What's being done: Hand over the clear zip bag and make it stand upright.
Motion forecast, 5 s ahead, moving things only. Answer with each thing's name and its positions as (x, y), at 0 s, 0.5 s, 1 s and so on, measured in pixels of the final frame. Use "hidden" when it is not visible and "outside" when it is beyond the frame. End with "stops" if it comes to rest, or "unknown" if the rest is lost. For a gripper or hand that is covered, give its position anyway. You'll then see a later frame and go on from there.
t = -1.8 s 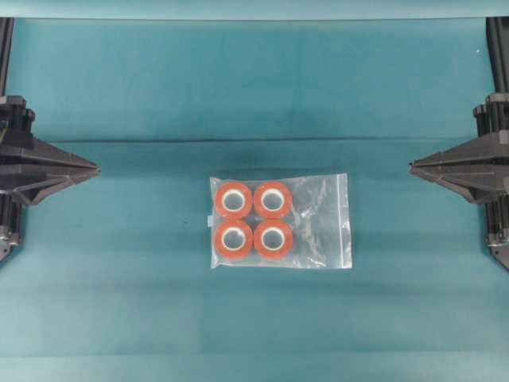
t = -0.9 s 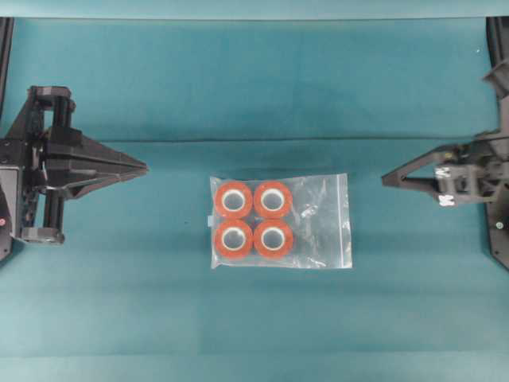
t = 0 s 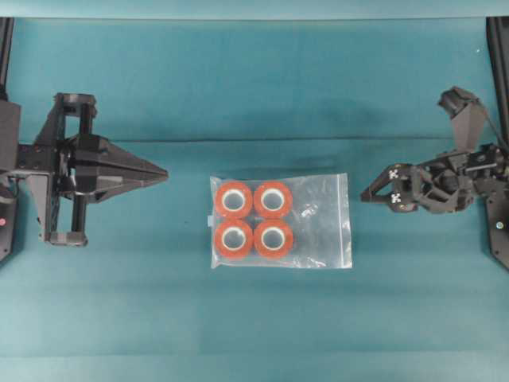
clear zip bag with orange tape rolls: (281, 222) (281, 222) (281, 222) (280, 222) (277, 222) (276, 217) (275, 212) (275, 206) (293, 199) (299, 196) (286, 197)
robot's left gripper: (147, 174) (147, 161) (146, 157) (145, 156) (145, 157) (145, 161) (146, 161) (156, 147) (165, 136) (161, 146) (149, 161)
robot's right gripper: (385, 195) (365, 208) (342, 211) (332, 212) (336, 216) (330, 214) (319, 201) (311, 177) (315, 167) (308, 150) (300, 149)

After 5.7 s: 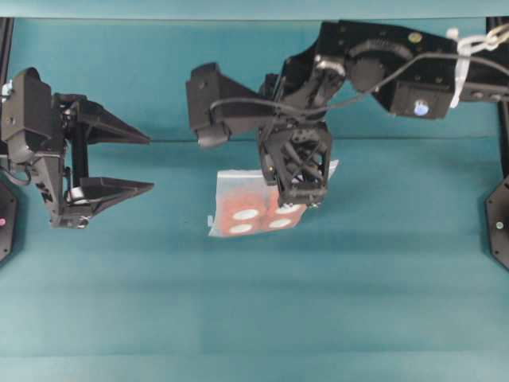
clear zip bag with orange tape rolls: (267, 199) (271, 187) (272, 182) (270, 186) (270, 191) (270, 194) (270, 196) stops
robot's left gripper: (137, 162) (135, 161) (135, 161) (135, 162) (135, 161) (135, 162) (135, 161) (135, 162) (141, 177) (175, 204) (211, 210)
robot's right gripper: (273, 170) (278, 168) (275, 157) (274, 166) (272, 172) (272, 174) (266, 172) (267, 178) stops

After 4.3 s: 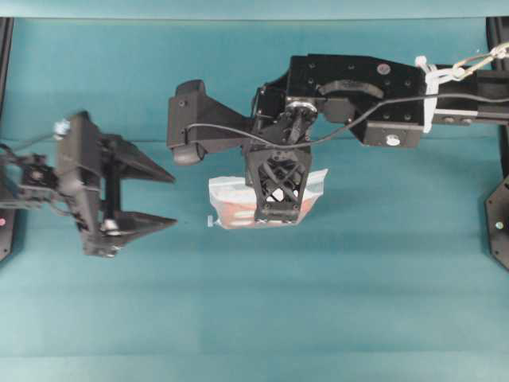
robot's left gripper: (163, 198) (200, 208) (230, 210) (244, 211) stops
robot's right gripper: (262, 178) (265, 176) (263, 176) (264, 176) (264, 176) (261, 175) (274, 180) (315, 166) (345, 155) (382, 147) (396, 151)

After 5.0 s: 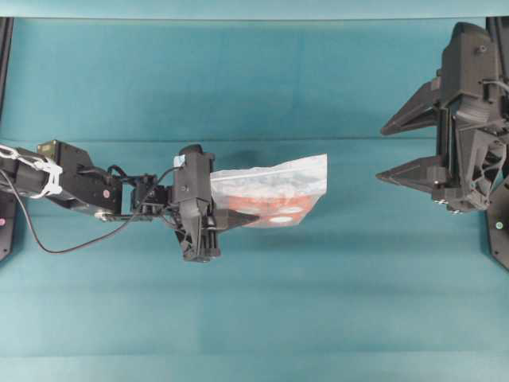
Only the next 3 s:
robot's right gripper: (396, 151) (378, 140) stops

